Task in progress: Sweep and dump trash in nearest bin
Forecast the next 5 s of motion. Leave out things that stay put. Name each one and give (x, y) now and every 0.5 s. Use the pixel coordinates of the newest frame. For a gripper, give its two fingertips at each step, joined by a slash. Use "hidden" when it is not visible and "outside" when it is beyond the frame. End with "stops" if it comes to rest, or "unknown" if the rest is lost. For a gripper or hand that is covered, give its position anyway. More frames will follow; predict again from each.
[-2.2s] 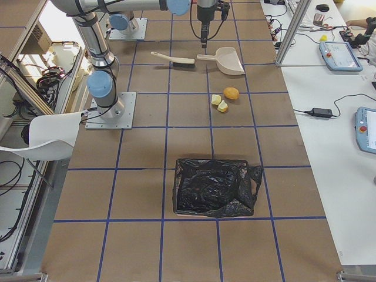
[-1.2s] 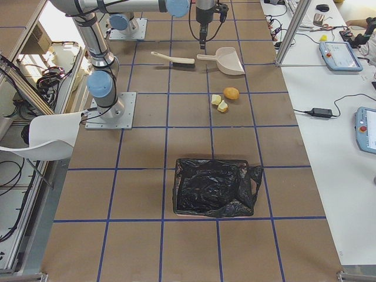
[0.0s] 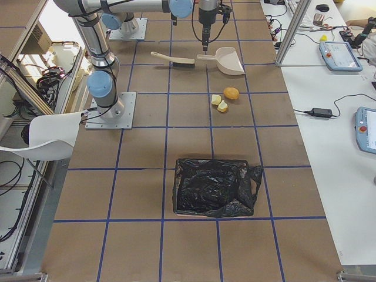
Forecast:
beige hand brush: (175, 59) (175, 59) (175, 59) (175, 59) (175, 59) (175, 59) (175, 59) (175, 58) (175, 53) (174, 47) (172, 41)
robot's left gripper: (178, 21)/(174, 28) (173, 39)/(169, 45) (173, 47)/(171, 55) (171, 50)/(169, 59) (170, 53)/(168, 61) (168, 54)/(166, 62) (167, 56)/(165, 63) (167, 58)/(166, 60) (168, 55)/(167, 57) (163, 44)/(162, 46) (160, 38)/(160, 40)
robot's right gripper: (207, 39)/(205, 50) (205, 37)/(202, 48) (203, 37)/(200, 48) (202, 37)/(202, 48) (202, 37)/(202, 48) (202, 36)/(202, 48) (202, 36)/(202, 48) (202, 36)/(202, 48) (202, 36)/(203, 49) (207, 36)/(208, 49) (208, 43)/(211, 55)

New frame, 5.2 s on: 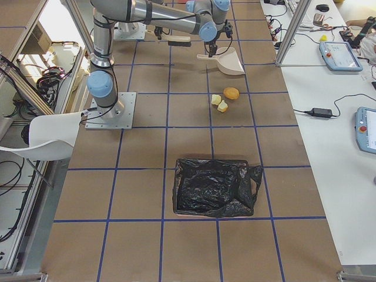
beige hand brush: (171, 39) hidden hidden hidden hidden hidden hidden hidden hidden hidden (203, 46)
beige dustpan: (226, 61) (226, 61) (226, 61) (226, 61) (226, 61) (227, 60) (228, 59) (232, 59) (236, 66) (236, 84) (235, 102)
robot's left gripper: (162, 37)/(161, 39) (167, 32)/(166, 34) (168, 32)/(167, 34) (168, 33)/(167, 35) (168, 30)/(167, 33) (169, 27)/(168, 29) (170, 25)/(169, 27) (167, 31)/(166, 33) (169, 31)/(168, 34) (176, 38)/(175, 40) (192, 44)/(192, 46)
robot's right gripper: (207, 45)/(210, 57) (204, 52)/(208, 63) (205, 52)/(208, 61) (204, 53)/(207, 63) (203, 53)/(206, 63) (203, 55)/(206, 62) (205, 57)/(206, 61) (209, 55)/(210, 59) (216, 62)/(219, 66) (221, 85)/(225, 88) (226, 116)/(233, 118)

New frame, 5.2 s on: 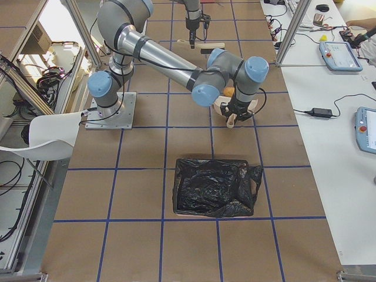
beige hand brush: (203, 46) (213, 59) (221, 69) (225, 74) (226, 78) (224, 82) (220, 86) (216, 89) (216, 92) (217, 93) (217, 90)
beige dustpan: (235, 107) (226, 118) (221, 123) (224, 122) (226, 121) (227, 120) (227, 120) (227, 119) stops
orange bread roll: (231, 93) hidden hidden hidden hidden hidden hidden (233, 106) stops
robot's left gripper: (196, 47)/(196, 49) (207, 62)/(207, 64) (214, 72)/(214, 74) (218, 75)/(217, 77) (218, 77)/(217, 79) (216, 79)/(216, 82) (212, 84)/(212, 86) (204, 90)/(204, 92) (204, 92)/(203, 94) (206, 93)/(205, 95) (208, 95)/(207, 97)
robot's right gripper: (227, 126)/(234, 128) (222, 141)/(228, 142) (223, 140)/(229, 141) (223, 139)/(229, 140) (224, 138)/(230, 139) (224, 137)/(230, 139) (224, 137)/(230, 138) (224, 136)/(230, 138) (224, 134)/(230, 135) stops

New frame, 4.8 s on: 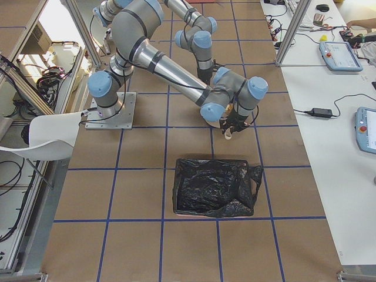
beige hand brush: (217, 94) (216, 86) (215, 78) (211, 68) (200, 51) (190, 47) (179, 49) (173, 52) (171, 54) (170, 57) (169, 58)
beige dustpan: (227, 117) (227, 116) (226, 115) (228, 117) (235, 125) (229, 147) (217, 177) (210, 193) (210, 193) (210, 193) (212, 191)
orange bread roll: (233, 108) hidden hidden hidden (247, 129) (235, 150) (217, 183) (207, 200) hidden hidden (210, 183)
pale yellow chunk: hidden hidden hidden hidden (240, 118) (231, 138) (218, 168) (211, 183) hidden hidden hidden
yellow bread wedge: hidden hidden hidden hidden (225, 120) hidden hidden hidden hidden (190, 180) (192, 179)
robot's left gripper: (208, 94)/(207, 97) (205, 93)/(204, 95) (200, 79)/(199, 81) (206, 59)/(205, 61) (195, 44)/(194, 46) (176, 47)/(176, 49) (167, 49)/(167, 51) (163, 50)/(163, 52) (160, 52)/(160, 54) (160, 55)/(160, 57) (161, 57)/(161, 59)
robot's right gripper: (223, 133)/(229, 134) (223, 133)/(229, 134) (223, 134)/(229, 135) (224, 132)/(230, 134) (222, 144)/(229, 146) (202, 172)/(209, 177) (184, 207)/(190, 213) (177, 216)/(185, 222) (187, 214)/(195, 220) (196, 210)/(204, 215) (205, 203)/(215, 207)

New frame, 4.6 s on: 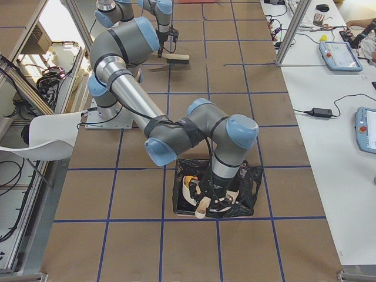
beige dustpan: (210, 193) (213, 190) (214, 187) (217, 185) (224, 175) (232, 156) (238, 133) (245, 110) (246, 96) (245, 84) (243, 75)
orange bread roll: hidden (210, 183) (211, 183) (207, 189) (207, 194) stops
yellow bread wedge: (190, 180) (193, 179) (194, 176) (204, 175) hidden hidden hidden (217, 172) stops
robot's left gripper: (161, 56)/(160, 58) (161, 57)/(161, 59) (161, 57)/(161, 59) (161, 57)/(161, 59) (161, 57)/(161, 59) (161, 57)/(161, 59) (161, 57)/(161, 59) (161, 57)/(160, 59) (161, 55)/(160, 60) (162, 52)/(161, 61) (166, 47)/(165, 55)
robot's right gripper: (198, 210)/(207, 214) (205, 202)/(214, 206) (204, 194)/(214, 198) (214, 185)/(224, 188) (220, 181)/(230, 184) (225, 156)/(235, 158) (220, 130)/(227, 134) (219, 110)/(224, 115) (223, 93)/(227, 98) (223, 77)/(225, 81) (222, 64)/(223, 68)

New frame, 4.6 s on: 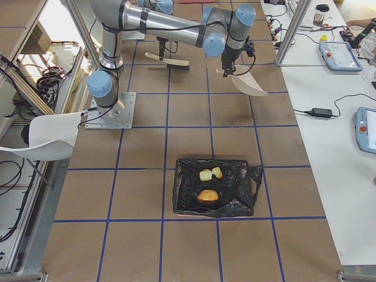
beige dustpan: (245, 80) (242, 74) (239, 67) (234, 60) (230, 57) (228, 58) stops
robot's left gripper: (162, 52)/(162, 60) (168, 45)/(167, 53) (178, 33)/(175, 41) (190, 18)/(187, 26) (191, 10)/(187, 19) (190, 9)/(186, 18) (190, 5)/(186, 14) outside/(189, 9) outside/(191, 5) outside/(191, 3) outside/(189, 1)
robot's right gripper: (223, 73)/(225, 77) (222, 62)/(223, 67) (219, 59)/(220, 63) (213, 51)/(214, 55) (209, 49)/(209, 53) (207, 50)/(207, 54) (206, 51)/(207, 55) (206, 53)/(206, 57) (206, 53)/(207, 60) (213, 46)/(214, 58) (206, 37)/(206, 49)

